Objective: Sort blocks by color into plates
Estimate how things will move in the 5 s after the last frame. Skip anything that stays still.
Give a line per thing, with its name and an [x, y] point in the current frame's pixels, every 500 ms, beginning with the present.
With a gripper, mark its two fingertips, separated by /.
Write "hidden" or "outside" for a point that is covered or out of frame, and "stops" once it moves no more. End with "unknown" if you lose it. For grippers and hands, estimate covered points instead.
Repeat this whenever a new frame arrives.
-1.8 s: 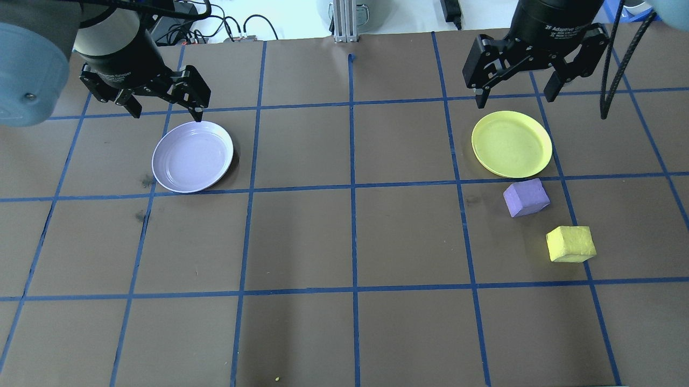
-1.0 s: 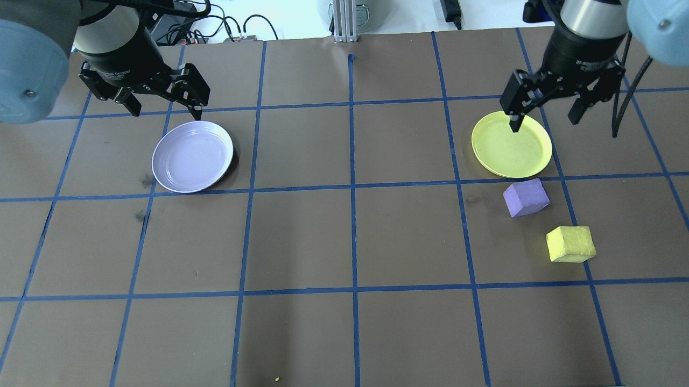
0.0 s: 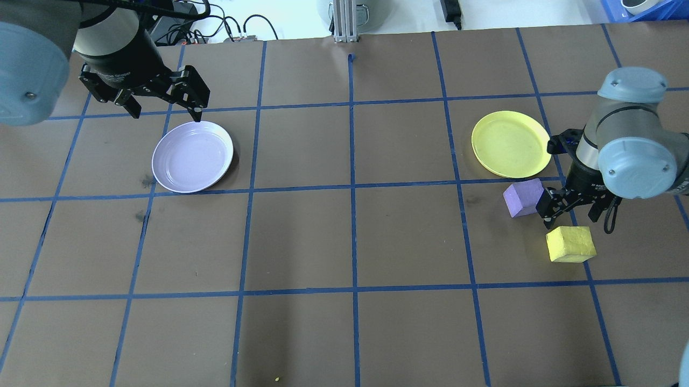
yellow block: [571, 244] [569, 245] [576, 237] [594, 191] [557, 148] [525, 141] [519, 141] stops
robot's right gripper: [551, 224]/[590, 218] [561, 243]/[581, 240] [567, 253]/[587, 250] [593, 201]/[616, 198] [547, 147]/[570, 143] [509, 143]/[545, 136] [508, 142]/[547, 135] [514, 174]/[550, 166] [515, 204]/[550, 193] [527, 205]/[534, 203] [522, 201]/[531, 199]

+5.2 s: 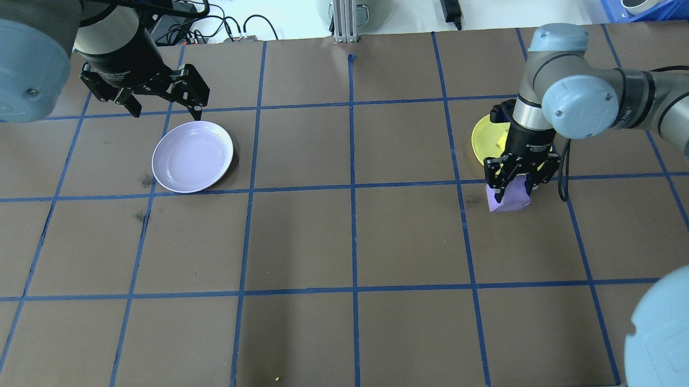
purple block: [507, 193] [401, 194] [302, 235] [298, 237] [304, 231] [305, 239] stops
robot's left gripper: [141, 112]/[197, 115] [142, 114]/[198, 117] [144, 116]/[200, 119] [143, 116]/[199, 119] [143, 115]/[200, 119] [143, 119]/[199, 122] [168, 136]/[222, 136] [245, 165]/[292, 166] [280, 208]/[324, 211] [284, 227]/[325, 231] [287, 235]/[328, 238]
robot's right gripper: [506, 200]/[516, 199] [399, 200]/[412, 201] [293, 242]/[313, 242] [285, 246]/[307, 245] [282, 233]/[324, 233] [290, 212]/[333, 213] [365, 153]/[413, 159] [449, 132]/[509, 140] [467, 127]/[535, 136] stops

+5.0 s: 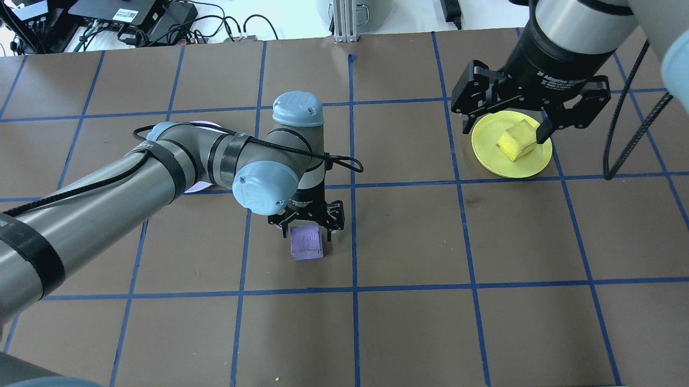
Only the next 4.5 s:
purple block: [306, 242] [308, 242] [304, 238] [271, 178] [196, 126] [180, 130] [191, 139] stops
robot's left gripper: [288, 235]/[329, 239] [310, 247]/[310, 247] [307, 245]/[307, 245] [274, 182]/[274, 182] [194, 129]/[194, 129] [157, 126]/[194, 131] [159, 128]/[196, 133] [142, 105]/[184, 110] [133, 87]/[185, 86] [145, 85]/[203, 84]

